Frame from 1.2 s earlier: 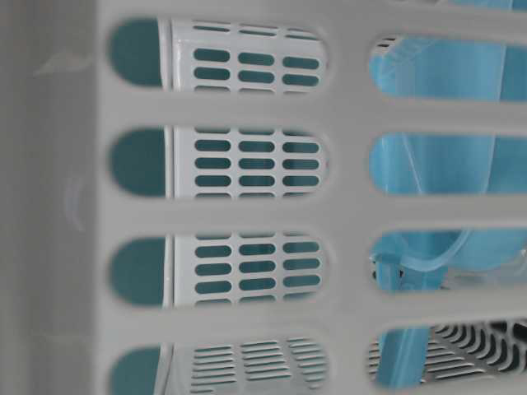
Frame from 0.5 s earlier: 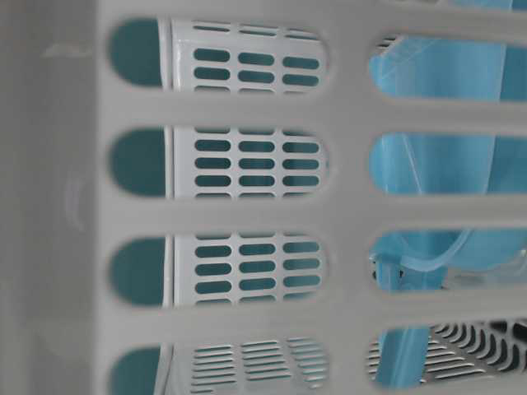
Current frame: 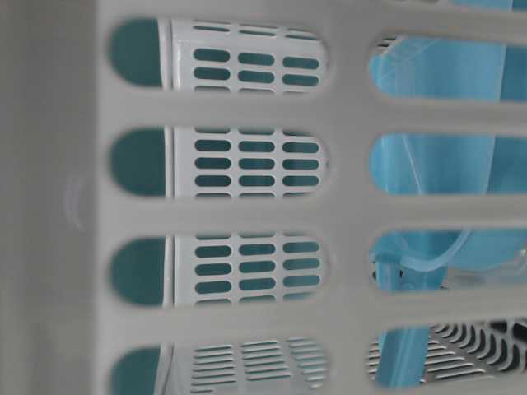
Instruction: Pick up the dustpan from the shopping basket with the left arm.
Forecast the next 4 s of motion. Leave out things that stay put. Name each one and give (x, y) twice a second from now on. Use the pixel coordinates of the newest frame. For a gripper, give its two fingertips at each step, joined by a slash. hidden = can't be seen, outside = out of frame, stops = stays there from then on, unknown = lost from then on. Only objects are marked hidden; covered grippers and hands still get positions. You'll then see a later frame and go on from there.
blue plastic dustpan: (446, 171) (446, 171) (446, 171) (391, 168) (336, 166) (222, 155) (121, 119) hidden hidden
black robot gripper: outside (219, 276)/(214, 250) (347, 291)/(343, 273) (328, 288)/(322, 269) (309, 284)/(301, 266) (217, 275)/(213, 257) outside outside outside

